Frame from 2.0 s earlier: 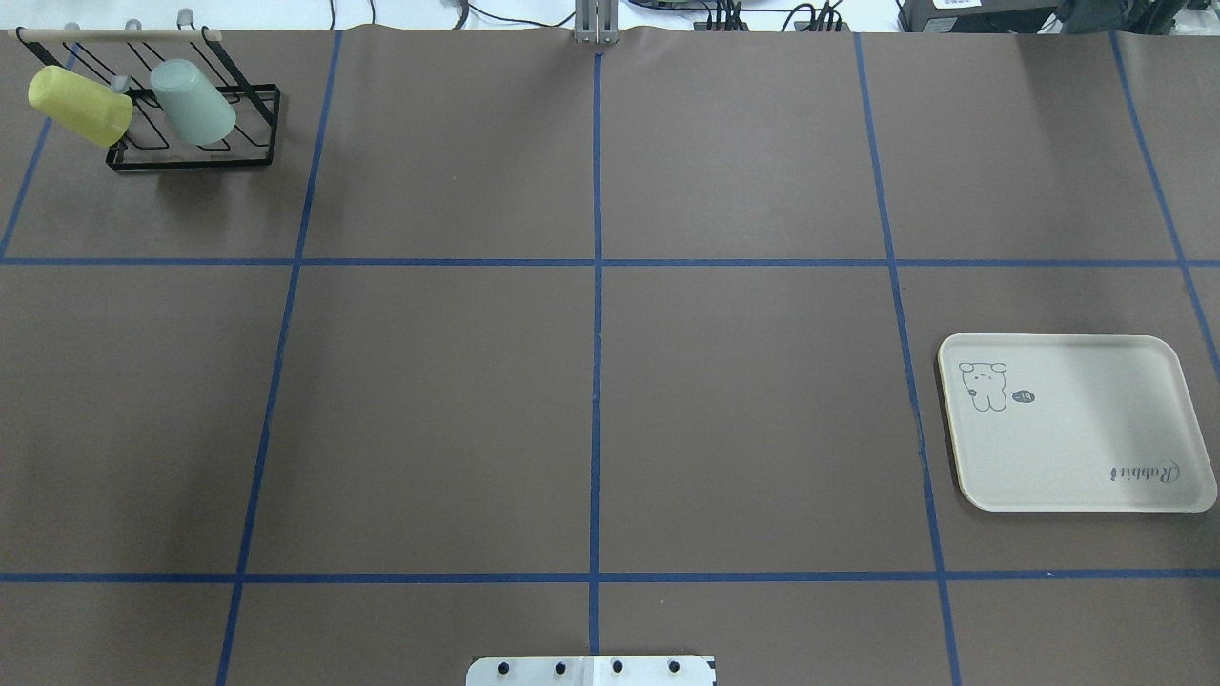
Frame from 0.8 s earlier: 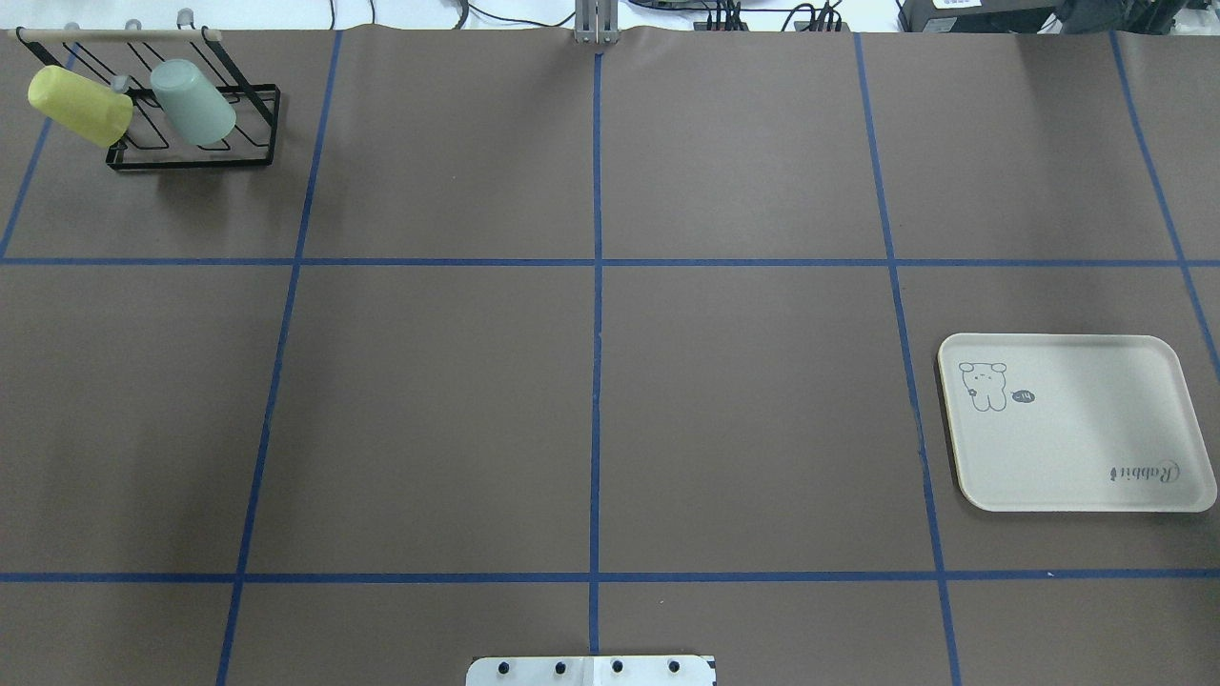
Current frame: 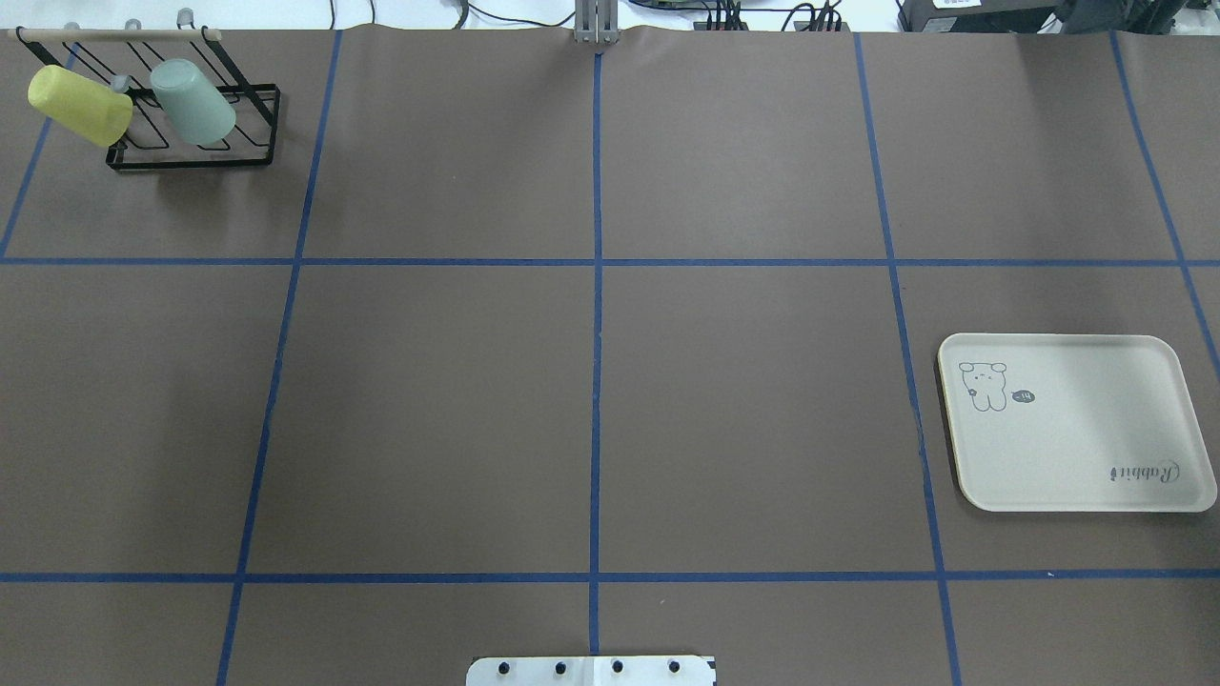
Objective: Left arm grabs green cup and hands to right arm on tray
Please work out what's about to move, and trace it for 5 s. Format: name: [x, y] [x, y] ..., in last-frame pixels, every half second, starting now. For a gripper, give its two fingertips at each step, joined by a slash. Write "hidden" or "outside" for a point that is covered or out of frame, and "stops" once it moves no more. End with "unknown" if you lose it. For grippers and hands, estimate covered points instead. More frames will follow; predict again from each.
robot's left gripper: outside/[7, 177] [21, 122]/[98, 127] [81, 99]/[155, 104] [116, 80]/[190, 88] [139, 83]/[211, 91] [143, 90]/[214, 97] [147, 90]/[215, 97] [150, 90]/[216, 97] [150, 91]/[215, 98] [150, 91]/[214, 97] [147, 75]/[196, 80]

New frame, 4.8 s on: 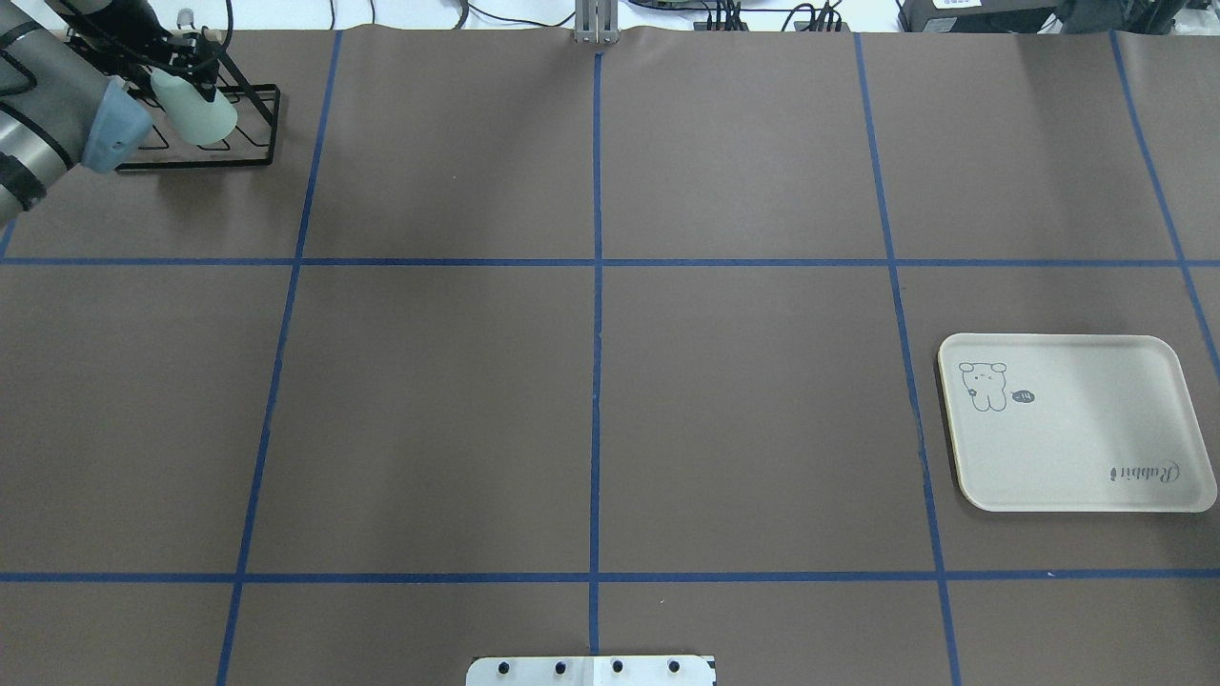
pale green cup: [193, 103] [170, 63] [150, 59] [177, 66] [265, 108] [440, 146] [586, 142] [654, 128] [615, 133] [562, 161] [552, 181]
robot's left gripper: [151, 88]/[210, 94] [131, 45]/[181, 49] [108, 38]/[161, 42] [115, 39]/[175, 38] [257, 107]/[314, 90] [470, 169]/[522, 126] [596, 180]/[636, 118] [611, 153]/[631, 73] [574, 178]/[578, 87] [520, 216]/[516, 117] [523, 233]/[519, 133]
robot's right gripper: outside outside outside [1217, 287]/outside [1170, 273]/outside [1066, 226]/[1124, 227] [948, 188]/[995, 217] [853, 184]/[886, 236] [789, 180]/[803, 250] [717, 219]/[716, 297] [685, 208]/[683, 290]

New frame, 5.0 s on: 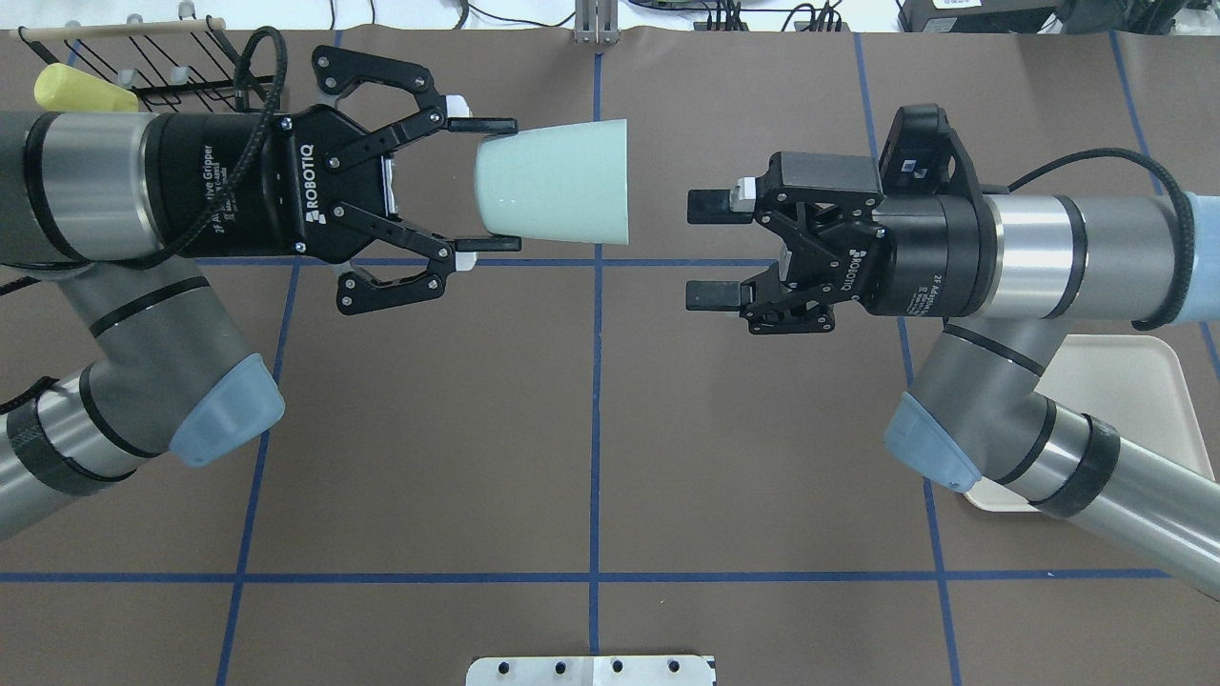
pale green cup: [553, 183] [575, 205] [593, 222] [616, 233] [642, 233] [657, 227] [730, 231] [857, 230] [992, 234] [1041, 297] [1082, 352]
robot's left gripper: [523, 234]/[520, 133] [544, 258]/[542, 158] [562, 273]/[561, 172] [600, 288]/[599, 187] [600, 298]/[600, 194] [562, 321]/[560, 169] [499, 270]/[490, 126] [472, 164]/[466, 31] [495, 171]/[523, 67] [492, 178]/[529, 84] [493, 180]/[529, 87]
robot's right gripper: [683, 208]/[681, 290] [668, 208]/[666, 286] [653, 216]/[652, 290] [637, 223]/[636, 286] [627, 253]/[627, 262] [635, 255]/[635, 260] [710, 259]/[710, 263] [849, 243]/[850, 246] [991, 251]/[993, 254] [1083, 312]/[1086, 313] [1084, 360]/[1087, 361]

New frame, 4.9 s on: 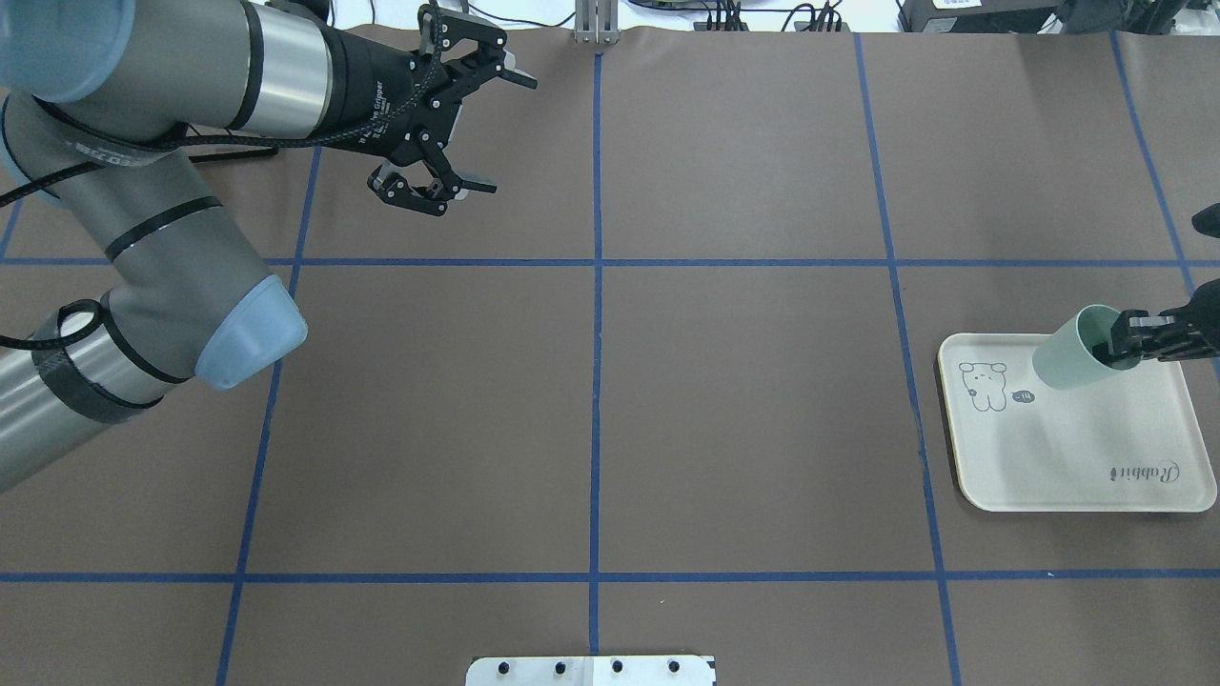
pale green cup: [1081, 349] [1090, 368] [1099, 388] [1106, 402] stops
robot's left gripper: [492, 180]/[529, 87] [495, 181]/[531, 89] [498, 182]/[535, 89] [501, 180]/[538, 87] [502, 179]/[539, 86] [498, 178]/[535, 86] [425, 166]/[477, 97] [185, 202]/[256, 177] outside outside outside
robot's right gripper: [1090, 351]/[1093, 352] [1098, 386]/[1101, 387] [1114, 398]/[1118, 398] [1107, 397]/[1146, 399] [1143, 375]/[1210, 381] outside outside outside outside outside outside

